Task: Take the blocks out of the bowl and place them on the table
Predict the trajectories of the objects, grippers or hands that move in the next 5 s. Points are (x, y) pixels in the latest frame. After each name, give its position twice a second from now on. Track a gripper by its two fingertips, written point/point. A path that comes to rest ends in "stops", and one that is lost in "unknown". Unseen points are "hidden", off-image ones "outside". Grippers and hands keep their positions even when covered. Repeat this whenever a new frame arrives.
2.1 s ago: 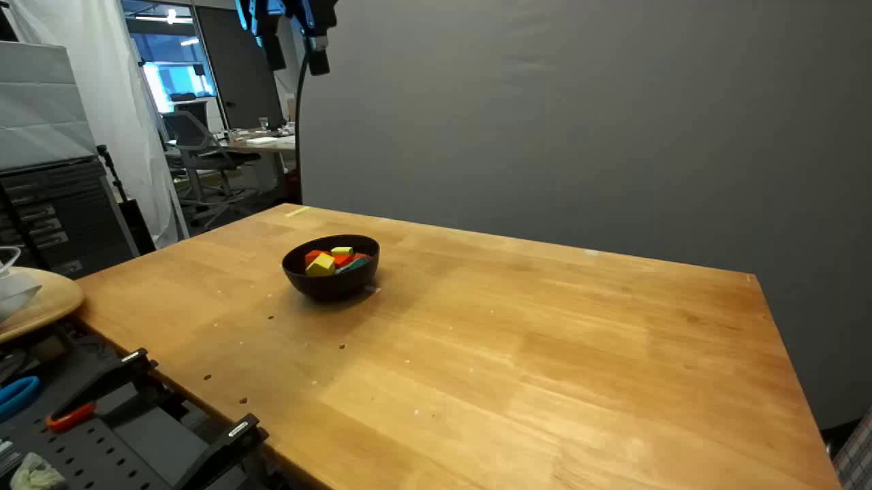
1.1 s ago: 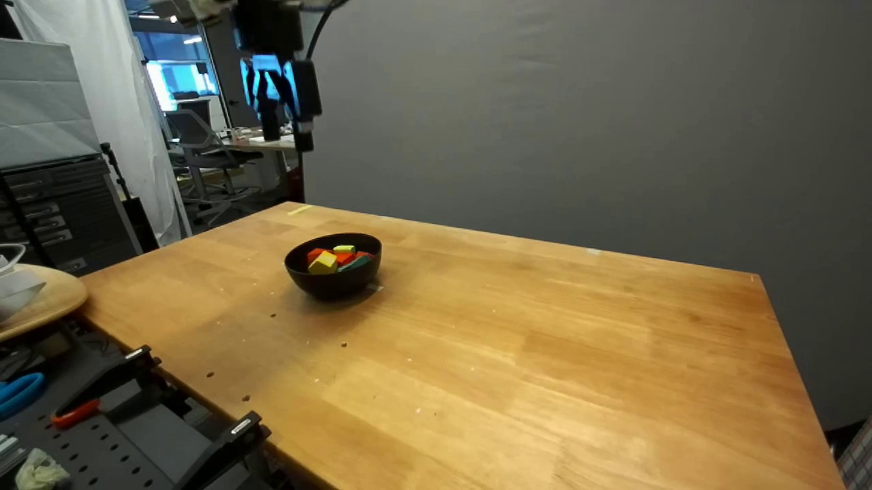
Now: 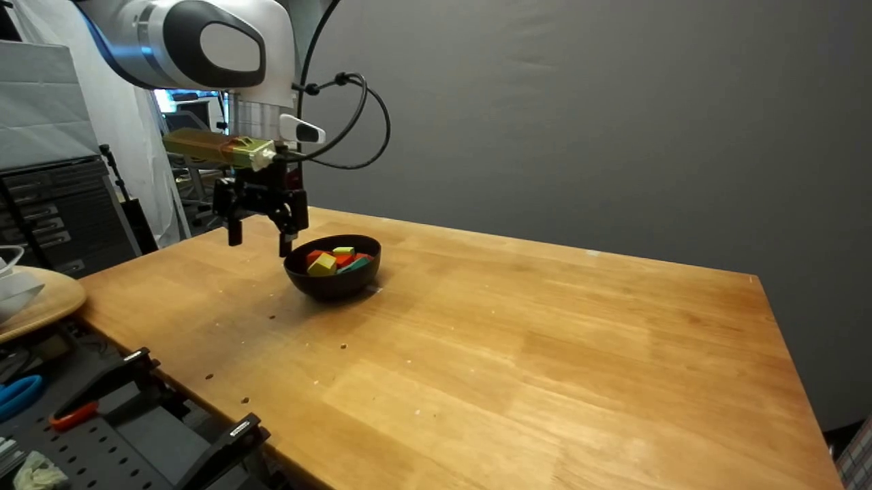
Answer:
yellow faceted block: (323, 265) (323, 265) (323, 265) (324, 264) (323, 265) (323, 265) (323, 265) (320, 263) (305, 250) (257, 210) (235, 249)
gripper: (285, 255)/(238, 246) (264, 246)/(212, 234) (312, 257)/(263, 254) (374, 248)/(329, 249) (365, 239)/(321, 239) (352, 237)/(306, 236) (344, 267)/(297, 263) (332, 283)/(307, 280) (331, 263)/(308, 262) (278, 209)/(255, 211) (243, 264)/(219, 264)

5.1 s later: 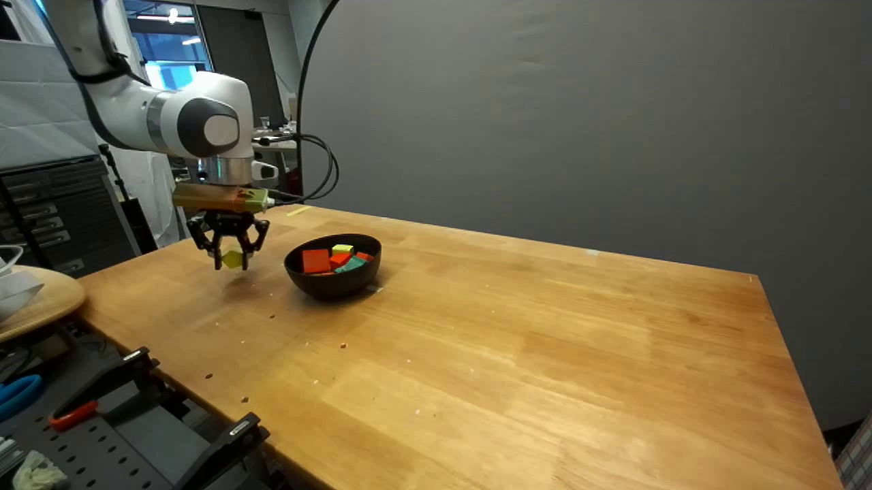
gripper: (244, 268)/(220, 269) (265, 237)/(223, 236) (323, 201)/(278, 202) (346, 212)/(300, 214) (339, 256)/(299, 256) (339, 264)/(301, 265) (339, 261)/(301, 263) (326, 264)/(313, 265) (321, 227)/(319, 227) (329, 229)/(308, 232) (337, 245)/(292, 248)

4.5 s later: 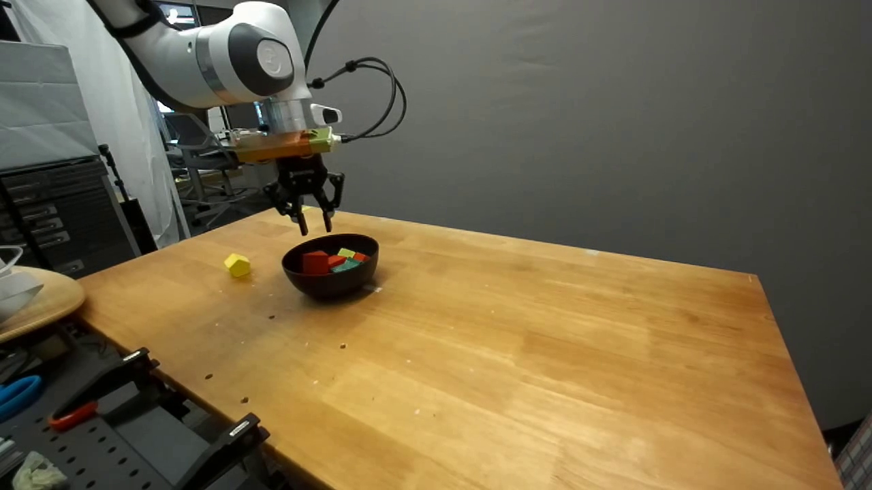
red cube: (315, 263) (315, 263) (315, 263) (305, 250) (280, 225) (279, 220) (302, 235) stops
gripper: (330, 230)/(307, 234) (338, 246)/(291, 249) (336, 266)/(298, 268) (329, 252)/(304, 254) (286, 205)/(262, 212) (295, 222)/(273, 228) (318, 206)/(283, 209) (345, 182)/(305, 177) (340, 196)/(300, 187) (348, 203)/(311, 203) (346, 244)/(308, 242)

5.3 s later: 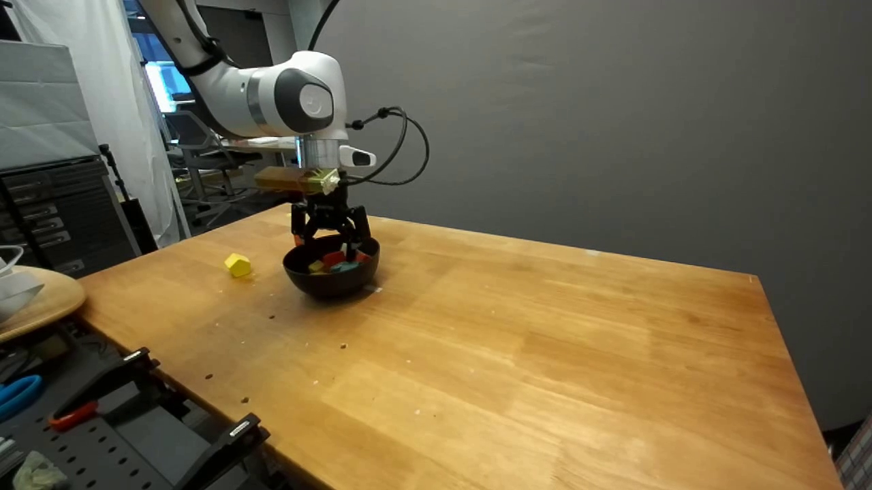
red faceted block: (334, 259) (328, 260) (324, 261) (325, 251) (343, 228) (405, 221) (437, 267) (450, 284) stops
teal cube: (346, 270) (341, 269) (337, 268) (337, 259) (354, 238) (416, 237) (447, 284) (492, 299) stops
pale yellow cube: (350, 252) (342, 252) (337, 251) (337, 251) (336, 255) (333, 261) stops
gripper: (352, 262)/(313, 258) (353, 266)/(315, 262) (348, 264)/(322, 262) (349, 261)/(323, 260) (355, 215)/(329, 214) (425, 221)/(398, 217) (460, 274)/(432, 264) (446, 248)/(408, 235) (384, 228)/(349, 216) (365, 239)/(330, 227) (341, 244)/(305, 234)

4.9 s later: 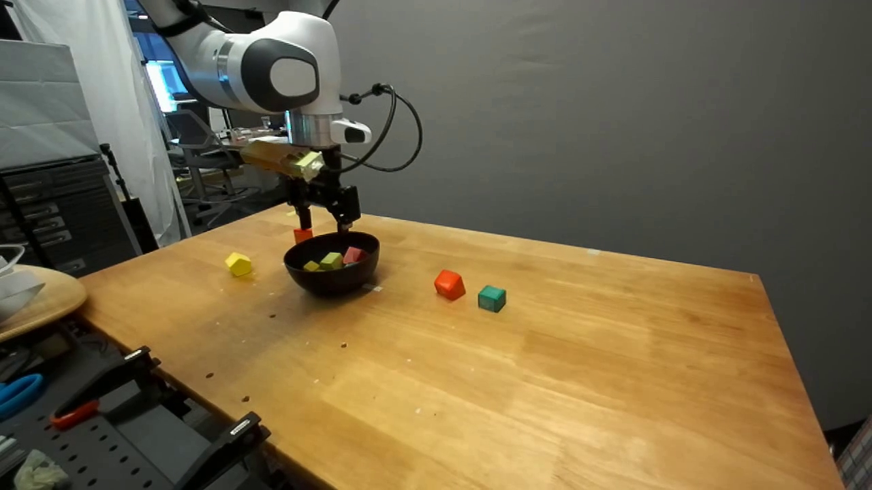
pale yellow cube: (332, 261) (329, 262) (329, 261) (333, 251) (351, 214) (381, 194) (426, 221) (441, 238) stops
gripper: (343, 242)/(308, 231) (335, 264)/(302, 253) (340, 273)/(309, 263) (339, 267)/(325, 263) (338, 237)/(326, 232) (387, 197)/(374, 194) (435, 234)/(422, 232) (450, 245)/(430, 241) (416, 226)/(380, 217) (351, 215)/(317, 208) (351, 243)/(320, 233)

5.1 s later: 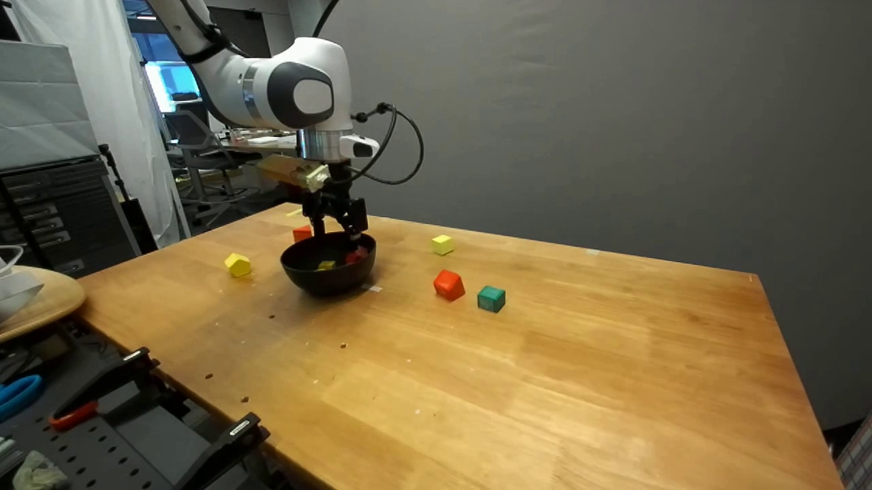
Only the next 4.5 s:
red rectangular block: (356, 255) (354, 255) (350, 255) (349, 255) (341, 248) (340, 247) (368, 275) (393, 320) (388, 350) (381, 353)
gripper: (352, 251)/(321, 241) (354, 266)/(324, 254) (364, 263)/(333, 252) (364, 264)/(341, 257) (359, 254)/(343, 249) (333, 241)/(320, 233) (371, 278)/(359, 269) (396, 325)/(385, 311) (399, 346)/(383, 320) (400, 259)/(373, 239)

